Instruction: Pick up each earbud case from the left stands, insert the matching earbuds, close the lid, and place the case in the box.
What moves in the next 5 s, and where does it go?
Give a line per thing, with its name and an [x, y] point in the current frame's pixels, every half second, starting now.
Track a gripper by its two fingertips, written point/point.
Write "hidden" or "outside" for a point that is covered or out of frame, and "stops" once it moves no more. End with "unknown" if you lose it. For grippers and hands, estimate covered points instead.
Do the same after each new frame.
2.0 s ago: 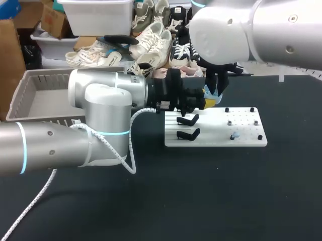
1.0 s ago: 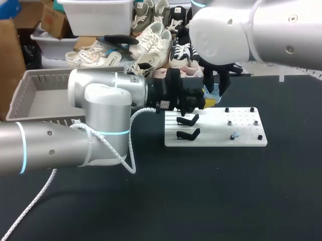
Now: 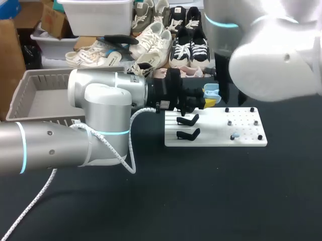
light blue earbud: [235, 135] [235, 135] [235, 135] [235, 135] [235, 135] [235, 135] [235, 135] [236, 135] [237, 133] [240, 125] [235, 104]
robot's right gripper: [229, 100]/[239, 102] [245, 127]/[257, 128] [239, 130]/[250, 132] [235, 135]/[246, 137] [234, 137]/[244, 139] [235, 137]/[244, 139] [234, 137]/[243, 139] [235, 137]/[239, 139] [235, 133]/[240, 134] [238, 125]/[243, 126] [237, 100]/[242, 100]

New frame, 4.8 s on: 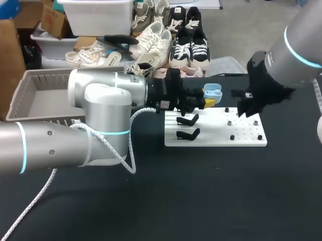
light blue earbud: [242, 114] [224, 89] [213, 89] [212, 89] stops
robot's right gripper: [241, 115]/[246, 115] [223, 88]/[228, 87] [210, 88]/[215, 87] [209, 89]/[214, 88] [211, 89]/[215, 88] [211, 89]/[215, 88] [212, 89]/[216, 89] [211, 91]/[216, 90] stops

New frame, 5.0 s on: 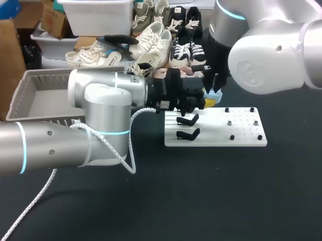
robot's right gripper: [209, 91]/[214, 90] [210, 90]/[215, 90] [210, 92]/[214, 91] [209, 93]/[214, 92] [209, 93]/[214, 93] [209, 93]/[214, 93] [208, 93]/[216, 91] [211, 79]/[219, 78] [214, 77]/[222, 77] [214, 82]/[221, 82] [220, 85]/[227, 86]

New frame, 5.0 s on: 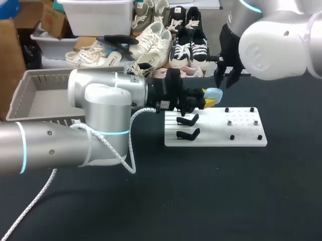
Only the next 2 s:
light blue earbud case: [213, 96] [209, 92] [154, 69] [125, 84] [102, 96]
robot's left gripper: [212, 96]/[214, 102] [210, 93]/[211, 99] [154, 69]/[158, 75] [102, 84]/[106, 89] [100, 98]/[104, 101]
robot's right gripper: [220, 85]/[227, 86] [243, 78]/[252, 80] [265, 105]/[273, 108] [260, 106]/[267, 110] [260, 110]/[267, 113]

